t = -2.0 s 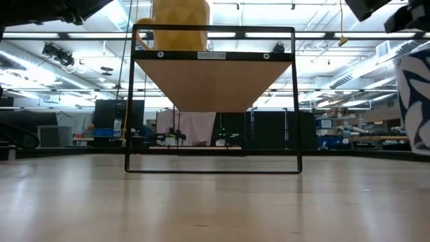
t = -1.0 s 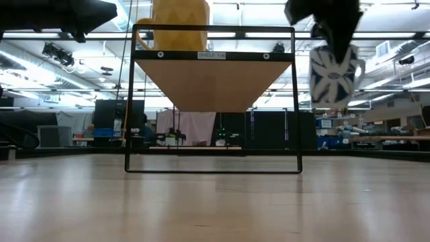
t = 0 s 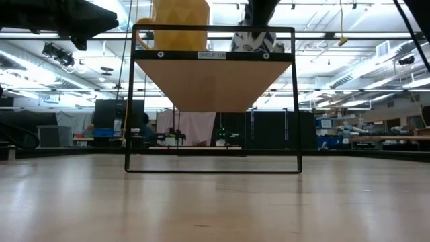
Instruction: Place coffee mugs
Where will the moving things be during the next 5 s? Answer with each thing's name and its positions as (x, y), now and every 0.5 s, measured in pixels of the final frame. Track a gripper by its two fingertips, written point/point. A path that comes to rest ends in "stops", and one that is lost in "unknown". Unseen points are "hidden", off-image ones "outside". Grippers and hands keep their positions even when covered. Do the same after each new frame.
blue and white patterned mug: (255, 49) (248, 56) (242, 56) (236, 57) (232, 58) stops
robot's left gripper: (121, 19)/(120, 13) (121, 19)/(120, 13) (121, 19)/(120, 13) (121, 19)/(120, 13) (121, 19)/(120, 13) (121, 19)/(120, 13) (121, 20)/(120, 14) (121, 18)/(120, 13) (120, 10)/(119, 7) (120, 7)/(119, 4) (120, 6)/(119, 3)
robot's right gripper: (256, 37)/(255, 38) (248, 44)/(248, 46) (237, 42)/(236, 45) (224, 37)/(224, 42) (222, 34)/(221, 39) (235, 8)/(233, 18) outside/(279, 8) outside outside outside outside

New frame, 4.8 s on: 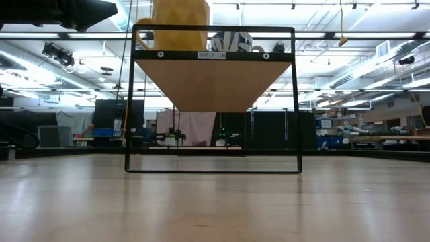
green mug with white handle: hidden hidden hidden (398, 73) (350, 49) (301, 26) (272, 20) (259, 19) (257, 22) (252, 24) (252, 24)
robot's left gripper: (120, 6)/(119, 3) (120, 6)/(119, 3) (120, 10)/(119, 7) (121, 14)/(120, 10) (121, 21)/(120, 17) stops
robot's right gripper: outside outside outside (418, 30)/(413, 33) (331, 17)/(329, 19) (307, 6)/(305, 9) outside outside (270, 8)/(268, 11) (269, 10)/(265, 14) (259, 7)/(253, 15)

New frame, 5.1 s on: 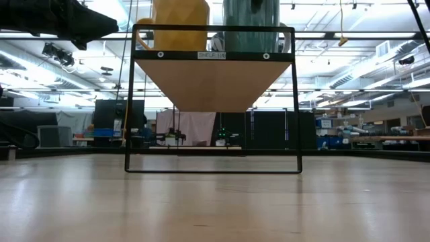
green mug with white handle: (253, 24) (247, 24) (241, 24) stops
robot's left gripper: (121, 24)/(120, 20) (121, 24)/(120, 20) (121, 24)/(120, 20) (119, 15)/(115, 10) (120, 18)/(118, 13) outside (118, 4)/(115, 1) (120, 14)/(117, 9) (102, 3)/outside (90, 1)/outside (94, 27)/(84, 20)
robot's right gripper: (257, 6)/(250, 14) outside/(229, 8) outside outside outside outside/(296, 8) (311, 18)/(308, 30) (322, 39)/(319, 49) (327, 35)/(327, 45) stops

